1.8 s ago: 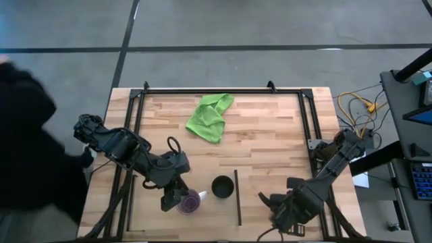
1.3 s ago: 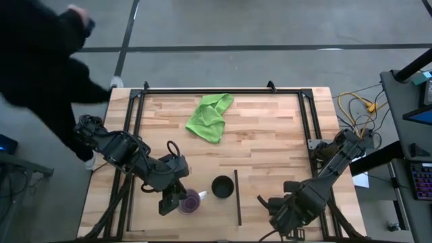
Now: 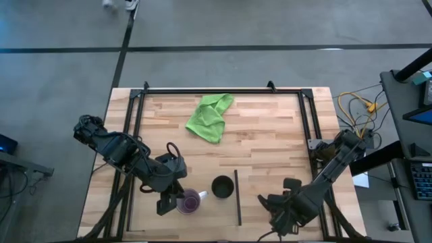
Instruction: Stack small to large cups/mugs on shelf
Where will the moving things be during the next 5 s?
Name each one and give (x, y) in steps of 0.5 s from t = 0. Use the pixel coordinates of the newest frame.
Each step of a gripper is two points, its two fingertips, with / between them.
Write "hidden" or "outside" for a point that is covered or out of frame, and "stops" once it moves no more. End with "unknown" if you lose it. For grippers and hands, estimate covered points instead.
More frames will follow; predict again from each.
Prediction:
red mug: hidden hidden (284, 211) (283, 207) (279, 191) (272, 168) (256, 142) (227, 138) (211, 144) (211, 153) (211, 154)
robot's left gripper: (184, 192)/(184, 196) (184, 192)/(184, 196) (184, 192)/(184, 196) (184, 192)/(184, 196) (184, 192)/(184, 195) (183, 192)/(184, 195) (184, 191)/(184, 195) (179, 174)/(180, 177) (179, 160)/(180, 163) stops
robot's right gripper: (286, 211)/(286, 204) (288, 204)/(288, 197) (284, 201)/(284, 194) (284, 197)/(284, 196) (277, 179)/(277, 179) (273, 158)/(273, 158) (261, 132)/(261, 132) (229, 127)/(229, 127) (214, 135)/(214, 135) (212, 143)/(212, 143) (213, 145)/(213, 145)

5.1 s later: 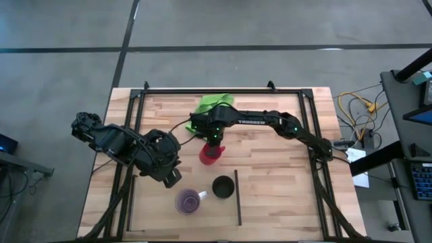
robot's left gripper: (179, 158)/(181, 161) (179, 158)/(181, 161) (180, 157)/(181, 160) (183, 142)/(185, 145) (184, 137)/(185, 140) (196, 135)/(197, 137) (203, 136)/(203, 138) (207, 140)/(207, 142) stops
robot's right gripper: (212, 145)/(212, 145) (210, 146)/(210, 143) (206, 144)/(206, 141) (220, 136)/(220, 133) (241, 118)/(242, 116) (251, 114)/(252, 111) stops

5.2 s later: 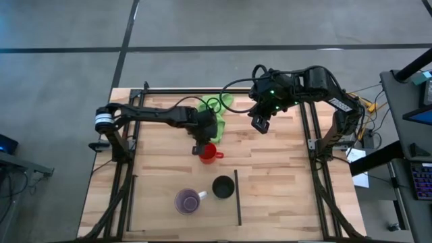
red mug: (209, 153) (208, 153) (203, 149) (189, 139) (177, 141) (171, 156) (165, 171) (160, 189) (158, 199) stops
robot's left gripper: (210, 140)/(209, 142) (210, 141)/(210, 142) (203, 138)/(203, 138) (186, 125)/(186, 125) (164, 124)/(164, 124) (163, 140)/(163, 140) (158, 158)/(158, 158) (152, 179)/(152, 179) (150, 189)/(150, 189) stops

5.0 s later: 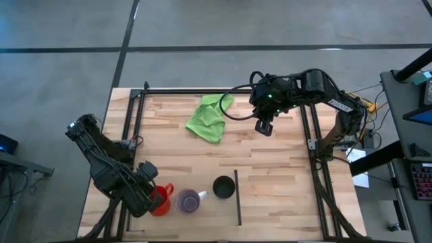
robot's left gripper: (149, 191)/(150, 192) (149, 193)/(151, 195) (149, 198)/(151, 200) (147, 195)/(149, 196) (144, 197)/(146, 199) (147, 194)/(148, 194) (150, 189)/(150, 189) (153, 161)/(153, 161) (147, 150)/(147, 150) stops
robot's right gripper: (252, 116)/(253, 113) (252, 116)/(253, 113) (252, 116)/(253, 113) (252, 116)/(253, 113) (252, 116)/(253, 113) (252, 116)/(253, 113) (255, 122)/(255, 119) (267, 147)/(267, 143) (271, 158)/(271, 154) (250, 163)/(250, 159) (231, 161)/(232, 158)

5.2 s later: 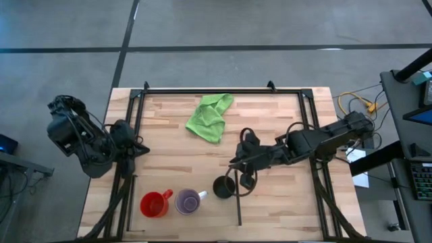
robot's left gripper: (150, 150)/(150, 150) (151, 152)/(151, 152) (151, 152)/(151, 152) (151, 152)/(151, 152) (150, 151)/(150, 151) (148, 156)/(148, 156) (145, 131)/(145, 131) (147, 133)/(147, 133) (150, 155)/(150, 155) (147, 150)/(147, 150) (153, 151)/(153, 151)
robot's right gripper: (229, 165)/(230, 162) (224, 169)/(224, 166) (223, 173)/(224, 170) (222, 180)/(223, 177) (224, 178)/(224, 175) (243, 171)/(242, 168) (247, 163)/(246, 160) (242, 134)/(241, 131) (241, 122)/(241, 120) (241, 119)/(240, 117) (240, 117)/(240, 114)

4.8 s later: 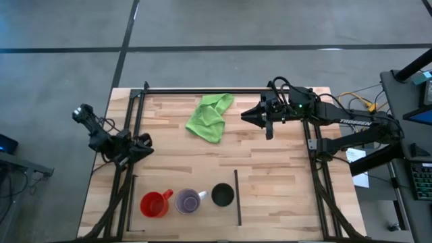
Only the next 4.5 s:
robot's left gripper: (153, 153)/(153, 153) (154, 147)/(154, 147) (159, 143)/(159, 143) (161, 137)/(161, 137) (161, 133)/(161, 133) stops
robot's right gripper: (240, 117)/(240, 114) (239, 116)/(239, 114) (233, 121)/(232, 118) (244, 130)/(243, 127) (261, 131)/(260, 129) (268, 137)/(267, 135) (272, 140)/(271, 137) (273, 142)/(272, 140) (270, 146)/(269, 144) (270, 147)/(269, 145)

